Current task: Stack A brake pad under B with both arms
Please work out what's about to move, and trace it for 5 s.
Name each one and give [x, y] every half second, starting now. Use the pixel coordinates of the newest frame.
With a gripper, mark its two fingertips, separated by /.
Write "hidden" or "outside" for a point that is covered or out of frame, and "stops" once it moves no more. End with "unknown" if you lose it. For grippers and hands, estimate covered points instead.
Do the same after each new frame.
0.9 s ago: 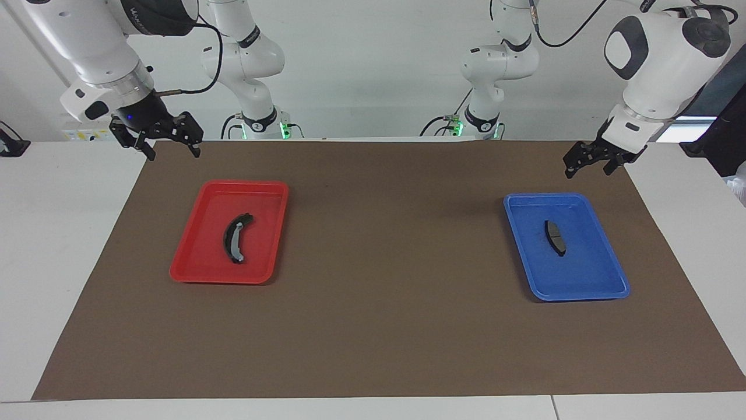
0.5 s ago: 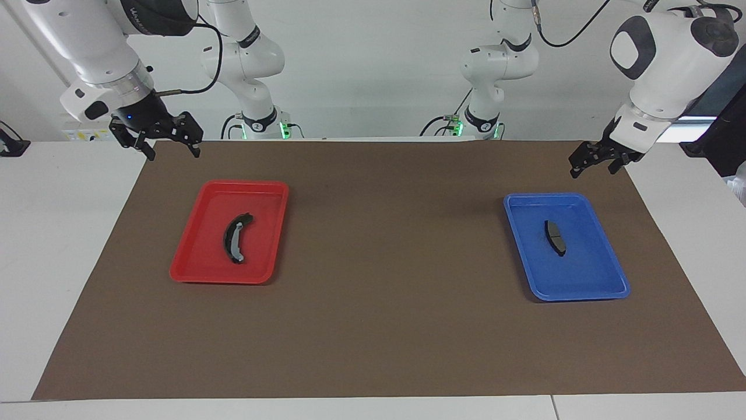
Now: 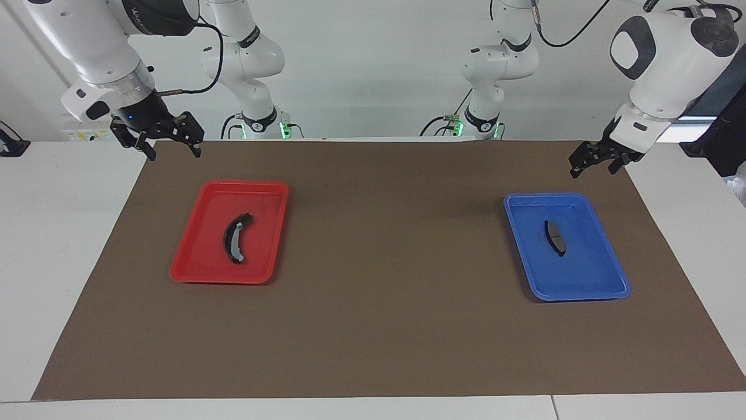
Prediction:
curved black and grey brake shoe: [237, 238] [237, 238] [237, 238] [237, 238] [237, 238] [237, 238] [237, 238] [237, 238] [237, 238] [233, 236] [220, 216]
small dark brake pad: [555, 237] [555, 237] [555, 237] [555, 237] [555, 237] [555, 237] [555, 237] [555, 237] [560, 236] [533, 233] [468, 235]
robot's left gripper: [577, 174]/[612, 170] [577, 174]/[612, 170] [577, 174]/[612, 170] [576, 173]/[611, 169] [574, 186]/[609, 182] [554, 214]/[586, 212] [549, 233]/[579, 232] [542, 234]/[570, 233] [552, 235]/[564, 234] [541, 226]/[555, 226] [456, 232]/[470, 232]
robot's right gripper: [154, 157]/[197, 155] [156, 157]/[199, 155] [157, 157]/[200, 155] [157, 157]/[200, 155] [158, 158]/[201, 155] [161, 162]/[204, 159] [192, 197]/[229, 194] [212, 230]/[246, 227] [215, 238]/[246, 236] [224, 238]/[239, 238] [209, 214]/[225, 213]

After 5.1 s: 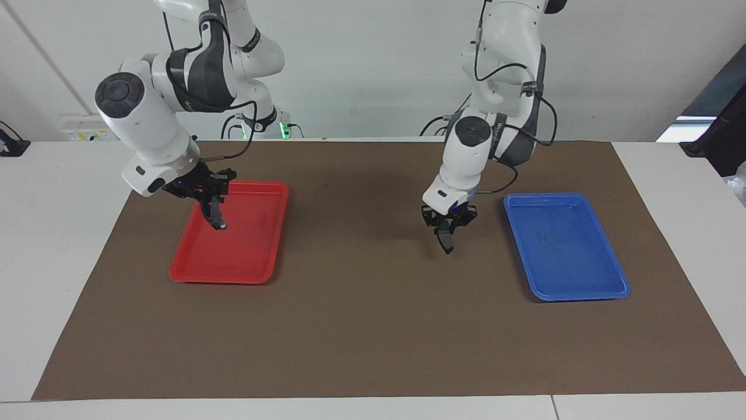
curved black and grey brake shoe: [214, 207] [215, 204] [232, 207] [316, 214] [398, 231] [402, 242] [401, 238] stops
small dark brake pad: [444, 236] [406, 239] [403, 239] [403, 239] [403, 239] hidden hidden hidden hidden hidden hidden
robot's left gripper: [434, 232]/[447, 232] [395, 237]/[408, 237] [394, 238]/[422, 237] [454, 239]/[486, 236] [524, 223]/[558, 219] [572, 189]/[608, 185] [588, 162]/[626, 157] stops
robot's right gripper: [204, 202]/[221, 201] [203, 198]/[220, 197] [213, 203]/[230, 201] [301, 209]/[318, 207] [387, 232]/[401, 231] [389, 243]/[403, 241] [386, 238]/[400, 237] [389, 231]/[403, 229] [388, 232]/[406, 230] [368, 235]/[400, 233] [207, 204]/[246, 205]

